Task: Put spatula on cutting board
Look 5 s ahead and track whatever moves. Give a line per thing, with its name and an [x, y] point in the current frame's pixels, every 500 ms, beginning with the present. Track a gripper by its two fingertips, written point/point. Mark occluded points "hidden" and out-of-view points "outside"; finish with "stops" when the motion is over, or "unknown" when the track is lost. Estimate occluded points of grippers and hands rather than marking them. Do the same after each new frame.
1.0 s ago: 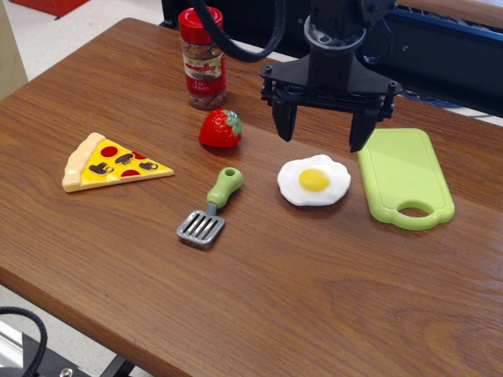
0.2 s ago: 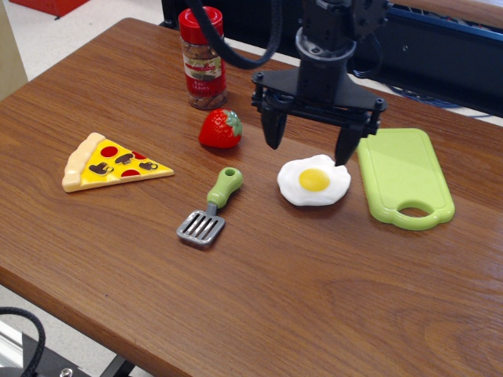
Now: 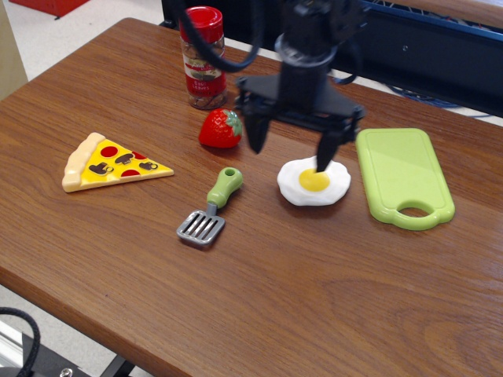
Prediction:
green-handled toy spatula: [211, 208] [211, 208] [211, 208] [211, 208] [211, 208] [219, 181] [226, 154] [339, 127] [393, 140] [413, 158] [416, 163]
black robot gripper: [256, 153]/[321, 172] [203, 157]/[263, 176] [186, 170]/[244, 186] [189, 187]/[247, 204] [210, 188]/[256, 202] [217, 162]/[259, 172] [224, 136]/[261, 142] [321, 116]/[355, 112] [369, 128]/[395, 120] [385, 149]/[418, 139] [381, 163]/[427, 150]

